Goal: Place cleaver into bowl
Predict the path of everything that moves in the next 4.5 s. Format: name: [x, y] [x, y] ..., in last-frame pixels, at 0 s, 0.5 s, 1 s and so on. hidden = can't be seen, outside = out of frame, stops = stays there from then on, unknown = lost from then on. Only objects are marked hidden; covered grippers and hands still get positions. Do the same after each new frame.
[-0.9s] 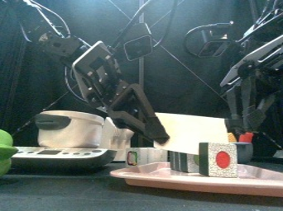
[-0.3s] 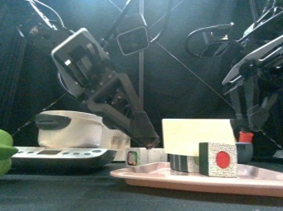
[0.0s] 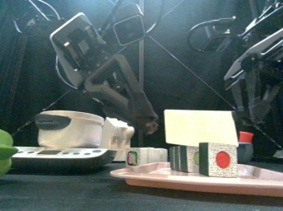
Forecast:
white cleaver with black handle: [207, 127] [230, 120] [224, 122] [212, 118] [222, 123] [224, 127] [224, 131] [227, 134] [230, 137] [233, 137]
robot's left gripper: [138, 107] [135, 67] [114, 57] [103, 63] [102, 66] stops
robot's right gripper: [251, 106] [271, 93] [265, 99] [239, 103] [244, 96] [251, 108] [255, 116] [256, 116] [257, 116] [245, 106]

